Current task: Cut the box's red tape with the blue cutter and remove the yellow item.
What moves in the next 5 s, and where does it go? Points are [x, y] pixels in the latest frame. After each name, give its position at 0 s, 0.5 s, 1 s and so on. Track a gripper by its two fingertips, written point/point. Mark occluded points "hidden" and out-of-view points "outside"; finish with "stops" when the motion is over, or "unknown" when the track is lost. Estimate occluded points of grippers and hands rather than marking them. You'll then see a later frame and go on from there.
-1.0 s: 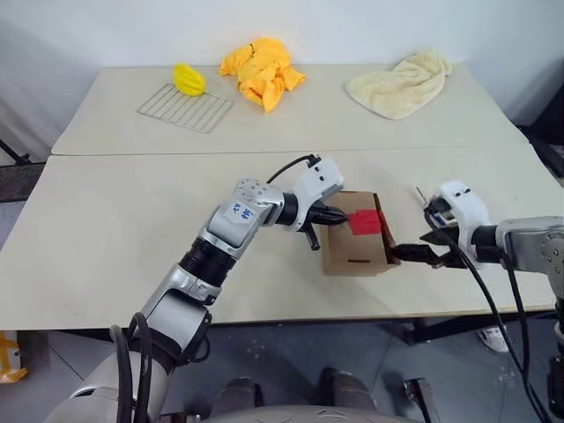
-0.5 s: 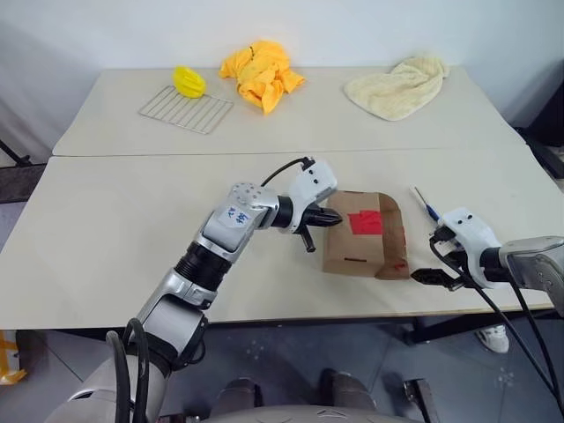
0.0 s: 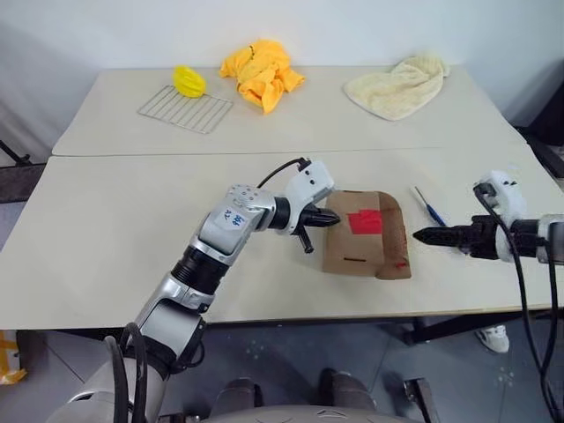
cardboard box with red tape: [364, 234] [364, 234] [357, 232] [350, 230] [357, 232] [387, 220] [401, 219] [406, 220] [408, 220] [410, 220] [416, 223]
left gripper: [340, 220]/[339, 218] [333, 228]/[332, 226] [330, 232]/[330, 229] [333, 234]/[332, 232] [340, 235]/[339, 233] [354, 229]/[353, 226] [363, 231]/[362, 228] [369, 247]/[368, 244] [369, 249]/[368, 246] [346, 241]/[345, 239] [410, 188]/[409, 185]
right gripper: [412, 236]/[412, 234] [390, 255]/[390, 253] [375, 241]/[375, 240] [367, 239]/[367, 237] [378, 249]/[378, 246] [405, 234]/[405, 232] [419, 231]/[419, 229] [416, 221]/[416, 218] [418, 220]/[418, 217] [428, 220]/[428, 218] [433, 226]/[433, 224]

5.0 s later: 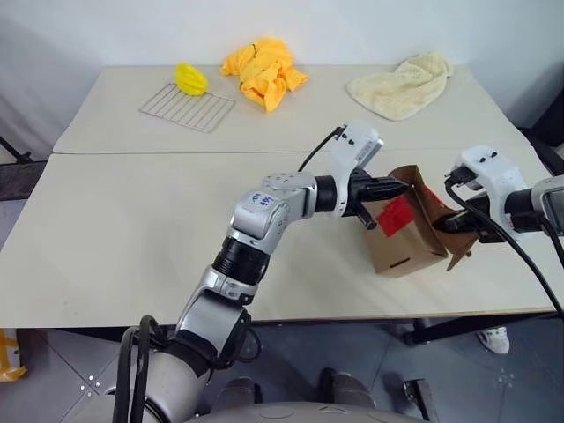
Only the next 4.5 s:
cardboard box with red tape: [416, 223] [412, 221] [418, 219] [422, 219] [418, 220] [413, 221] [407, 223] [390, 233] [374, 243] [368, 247]
left gripper: [410, 188]/[409, 185] [426, 197]/[426, 195] [393, 226]/[392, 223] [371, 234]/[370, 232] [381, 227]/[380, 224] [391, 219]/[390, 216] [390, 217]/[387, 213] [358, 232]/[344, 222] [325, 248]/[301, 230] [304, 256]/[275, 236]
right gripper: [433, 226]/[433, 224] [428, 215]/[428, 212] [432, 218]/[432, 215] [444, 220]/[444, 218] [437, 221]/[437, 218] [430, 221]/[430, 218] [422, 225]/[422, 222] [404, 242]/[405, 240] [386, 260]/[388, 257] [379, 267]/[382, 264]

